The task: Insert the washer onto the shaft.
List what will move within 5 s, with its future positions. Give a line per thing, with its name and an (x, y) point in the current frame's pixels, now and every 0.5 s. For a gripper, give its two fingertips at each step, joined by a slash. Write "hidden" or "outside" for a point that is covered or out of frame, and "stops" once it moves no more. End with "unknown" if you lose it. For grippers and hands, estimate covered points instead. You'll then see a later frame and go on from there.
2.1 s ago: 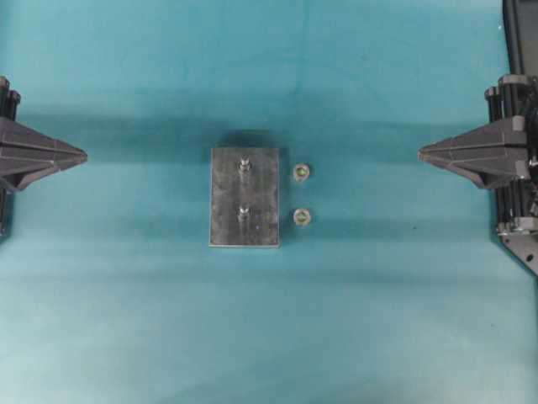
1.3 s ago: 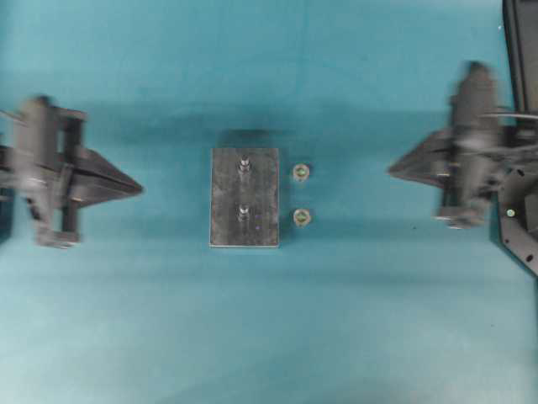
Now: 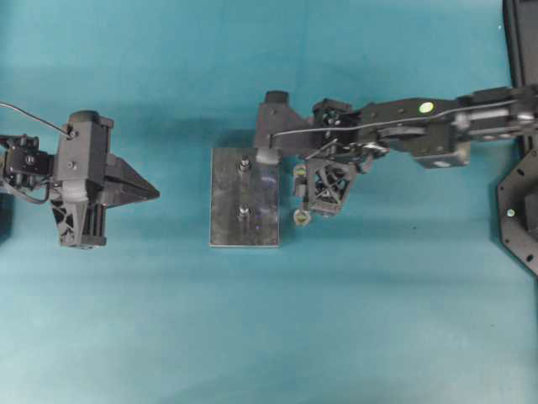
metal washer: (301, 172) (301, 172) (301, 172) (298, 170) (284, 161) (268, 159) (253, 163) (246, 165) hidden (245, 166) (245, 166)
robot's right gripper: (298, 190)/(303, 152) (298, 185)/(303, 149) (302, 184)/(306, 152) (302, 179)/(304, 161) (297, 172)/(300, 154) (259, 154)/(263, 134) (248, 160)/(250, 140) (246, 168)/(249, 149) (238, 189)/(245, 147) (260, 182)/(268, 141) (299, 226)/(303, 185)

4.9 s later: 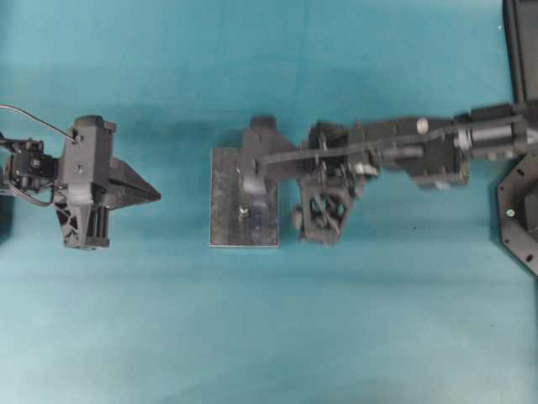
robot's right gripper: (299, 220)/(304, 178) (298, 240)/(301, 199) (298, 235)/(301, 204) (302, 230)/(304, 208) (298, 221)/(299, 202) (251, 206)/(252, 185) (246, 213)/(247, 193) (244, 217)/(244, 197) (244, 226)/(247, 181) (239, 227)/(243, 190) (248, 239)/(250, 203)

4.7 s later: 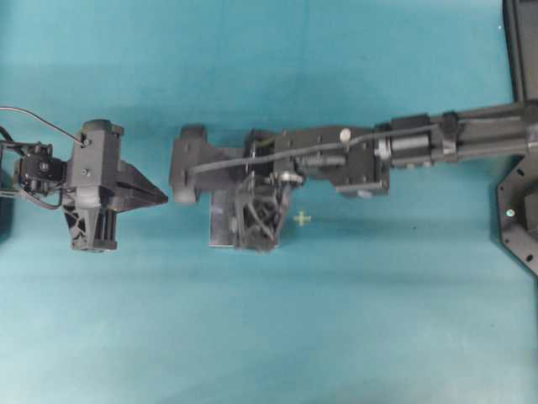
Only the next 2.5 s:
robot's right gripper: (240, 224)/(244, 188) (252, 235)/(254, 198) (278, 214)/(281, 175) (283, 206)/(286, 166) (282, 206)/(286, 166) (292, 207)/(295, 167)

